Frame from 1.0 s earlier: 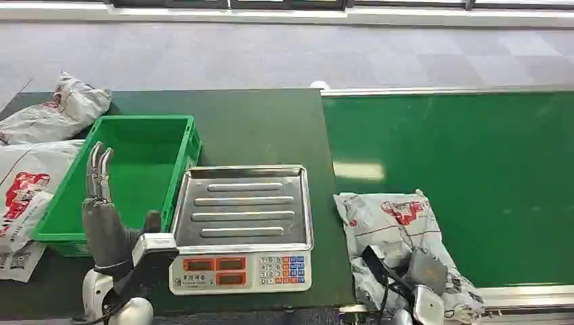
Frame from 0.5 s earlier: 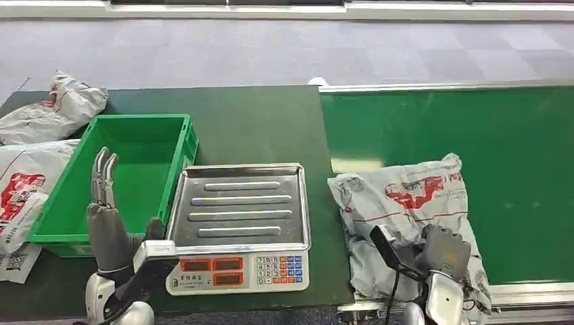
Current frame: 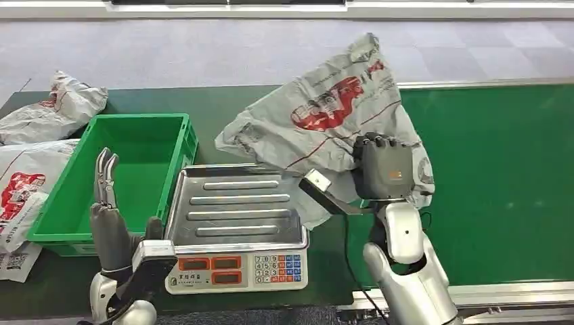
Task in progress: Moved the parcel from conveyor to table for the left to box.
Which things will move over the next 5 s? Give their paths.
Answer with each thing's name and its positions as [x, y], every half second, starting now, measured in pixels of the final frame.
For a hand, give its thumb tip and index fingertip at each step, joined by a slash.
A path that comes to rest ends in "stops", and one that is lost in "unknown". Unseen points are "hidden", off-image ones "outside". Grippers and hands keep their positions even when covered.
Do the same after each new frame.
white plastic parcel bag with red print: [332, 135] [239, 149] [229, 191] [238, 198] [239, 202] [239, 202] [239, 202] [246, 201] [252, 198] [245, 188] [229, 174]
left robot hand: [154, 218]/[117, 156] [153, 215]/[115, 151] [154, 211]/[114, 148] [152, 208]/[111, 147] [149, 211]/[109, 148] [183, 213]/[150, 150] [201, 208]/[204, 153] [214, 218]/[220, 177] [223, 223]/[224, 195] [218, 207]/[218, 183] [204, 186]/[200, 161]
right robot hand: [351, 158]/[358, 142] [276, 162]/[275, 144] [261, 189]/[257, 175] [270, 193]/[268, 173] [272, 179]/[280, 133] [298, 160]/[317, 103] outside outside outside outside outside

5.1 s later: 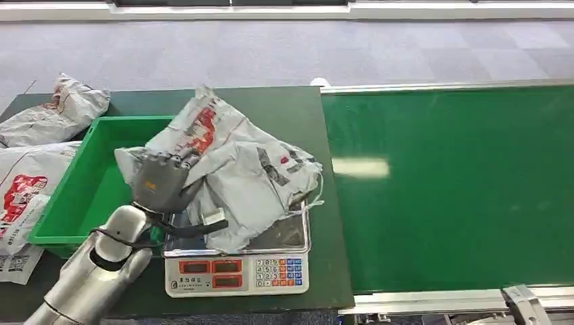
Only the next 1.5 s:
white plastic parcel bag with red print: [226, 171] [104, 67] [100, 151] [85, 179]
left robot hand: [201, 182]/[196, 157] [57, 86]/[32, 61] [93, 168]/[74, 147] [74, 200]/[41, 170]

